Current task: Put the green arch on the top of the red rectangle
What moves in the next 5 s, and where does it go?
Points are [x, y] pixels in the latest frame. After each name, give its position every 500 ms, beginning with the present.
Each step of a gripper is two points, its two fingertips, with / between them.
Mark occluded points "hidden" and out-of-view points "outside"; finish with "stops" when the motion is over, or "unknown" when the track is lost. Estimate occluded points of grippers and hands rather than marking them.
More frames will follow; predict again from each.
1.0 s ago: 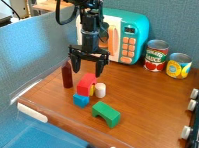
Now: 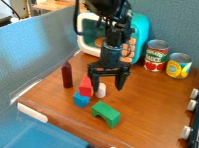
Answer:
green arch block: [106, 114] [106, 114] [106, 114] [107, 112] [108, 111] [103, 103] [94, 90] [84, 77] [79, 70] [81, 71] [83, 72]
black robot gripper: [96, 92]/[119, 90] [98, 104]/[115, 98] [92, 115]/[108, 108] [96, 116]/[111, 109] [100, 116]/[114, 110] [95, 108]/[110, 103] [86, 95]/[101, 92] [76, 81]/[92, 81] [71, 74]/[88, 75] [73, 75]/[89, 77] [75, 76]/[91, 78]

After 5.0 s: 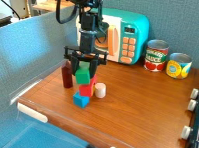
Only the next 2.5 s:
green arch block: [83, 72] [84, 74] [86, 75] [87, 76] [90, 75] [90, 75]
black robot gripper: [75, 76]/[91, 78] [76, 77]/[92, 79] [76, 77]/[95, 80] [75, 73]/[98, 76] [74, 58]/[99, 58] [70, 55]/[95, 56]

